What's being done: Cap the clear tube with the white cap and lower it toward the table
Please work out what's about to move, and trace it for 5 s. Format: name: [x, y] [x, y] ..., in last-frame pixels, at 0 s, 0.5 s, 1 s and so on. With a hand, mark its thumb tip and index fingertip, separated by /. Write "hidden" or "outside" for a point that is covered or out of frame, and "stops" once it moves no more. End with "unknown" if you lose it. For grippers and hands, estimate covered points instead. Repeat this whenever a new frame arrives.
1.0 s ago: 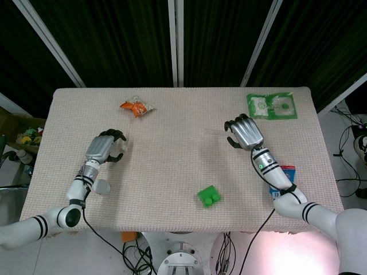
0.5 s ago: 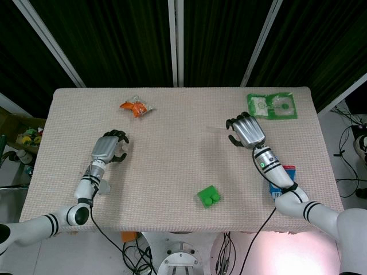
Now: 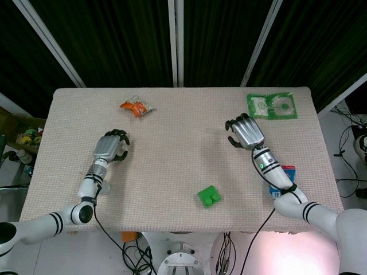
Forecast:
white cap: [124, 148] [124, 148] [126, 143] [125, 133] [141, 134] [150, 133] [153, 133] stops
clear tube: [225, 130] [225, 130] [222, 137] [201, 141] [187, 141] [179, 140] [176, 138] [174, 137] stops
left hand: [127, 151]/[128, 144] [124, 151]/[126, 145] [124, 146]/[127, 140] [122, 135]/[124, 129] [138, 137]/[141, 130] [146, 136]/[149, 129] [150, 135]/[153, 129] stops
right hand: [229, 137]/[227, 130] [229, 137]/[227, 130] [224, 142]/[222, 135] [204, 146]/[202, 138] [191, 146]/[188, 139] [184, 144]/[182, 137] [182, 142]/[180, 135] [180, 141]/[178, 134] stops

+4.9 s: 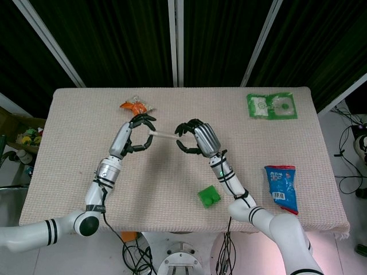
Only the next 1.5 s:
white cap: [153, 133] [156, 134] [162, 142] [164, 149]
clear tube: [171, 136] [174, 137] [179, 143] [180, 148]
left hand: [151, 135]/[155, 130] [144, 130]/[149, 119] [122, 132]/[125, 119] [116, 134]/[117, 121]
right hand: [177, 140]/[175, 133] [181, 141]/[180, 134] [186, 146]/[184, 140] [186, 150]/[183, 142]

